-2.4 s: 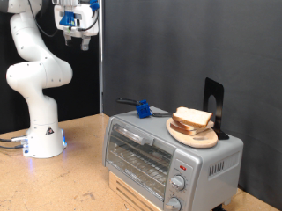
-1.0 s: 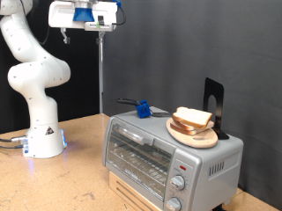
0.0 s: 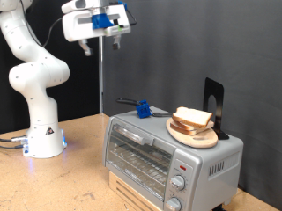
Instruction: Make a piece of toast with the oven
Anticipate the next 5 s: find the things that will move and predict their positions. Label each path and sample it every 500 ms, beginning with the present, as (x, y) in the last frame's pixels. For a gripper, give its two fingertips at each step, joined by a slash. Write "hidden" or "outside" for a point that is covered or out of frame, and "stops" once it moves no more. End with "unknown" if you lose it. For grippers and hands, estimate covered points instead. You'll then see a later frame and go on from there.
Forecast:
glass toaster oven door with grey handle: (138, 158) (138, 158) (138, 158) (138, 158) (138, 158) (138, 158) (138, 158) (138, 158) (137, 159) (128, 166) (118, 178)
gripper: (92, 55)/(115, 49) (113, 50)/(132, 39) (112, 48)/(129, 32) (99, 79)/(118, 64) (100, 83)/(118, 65) (98, 107)/(119, 91) (99, 116)/(121, 100) (96, 132)/(119, 119) (101, 140)/(123, 126) (75, 148)/(101, 137) (53, 167)/(82, 159)

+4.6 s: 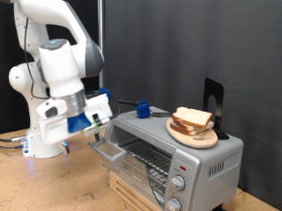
glass toaster oven door with grey handle: (126, 167) (116, 181) (111, 191) (109, 196) (107, 199) stops
gripper: (70, 151)/(97, 140) (50, 171)/(79, 163) (44, 190)/(74, 183) (42, 204)/(73, 197) (38, 206)/(69, 199) (32, 195)/(63, 186) (53, 183)/(80, 167) (74, 154)/(97, 134) (86, 138)/(107, 116) (115, 106)/(125, 83) (120, 91)/(126, 73)

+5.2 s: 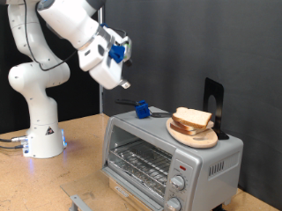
gripper: (129, 83)/(131, 65) (136, 60)/(130, 48) (131, 52)/(126, 45) (130, 55)/(127, 48) (135, 70)/(131, 65) (136, 82)/(134, 76) (137, 96)/(135, 89) (140, 106)/(137, 99) (144, 107)/(141, 100) (144, 109)/(140, 103) (141, 111)/(139, 104)

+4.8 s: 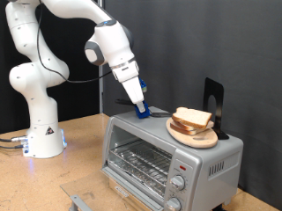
gripper: (142, 110)/(140, 104) (141, 113)/(138, 105) (142, 113)/(138, 106) (143, 113)/(139, 106) (145, 114)/(141, 106) (145, 112)/(142, 107) (145, 112)/(142, 107) (143, 116)/(140, 109) (143, 118)/(140, 110) (148, 107)/(143, 98) (149, 102)/(141, 96)

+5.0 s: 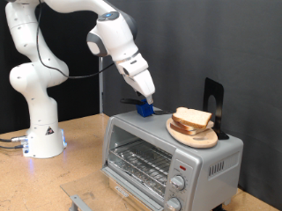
gripper: (149, 102)/(141, 96) (150, 102)/(141, 96) (149, 106)/(141, 100) (150, 106)/(142, 100) (152, 105)/(143, 99) (152, 103)/(144, 97) (151, 105)/(143, 99) (150, 109)/(143, 102) (149, 110)/(142, 103) stops

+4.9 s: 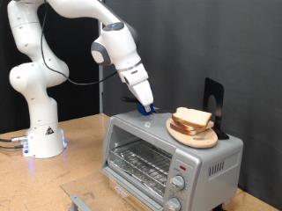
black spatula with blue grip block: (147, 106) (146, 106) (144, 105) (149, 101) (147, 91) (140, 87) (131, 84) (122, 88) (111, 99) (111, 101) (121, 107)
gripper: (148, 110)/(143, 105) (147, 110)/(143, 105) (144, 108)/(139, 102) (150, 106)/(146, 102) (146, 91)/(142, 86) (146, 85)/(146, 82) (122, 87)/(126, 83) (116, 91)/(122, 87) (103, 104)/(110, 98) (104, 106)/(111, 99) (112, 112)/(119, 104)

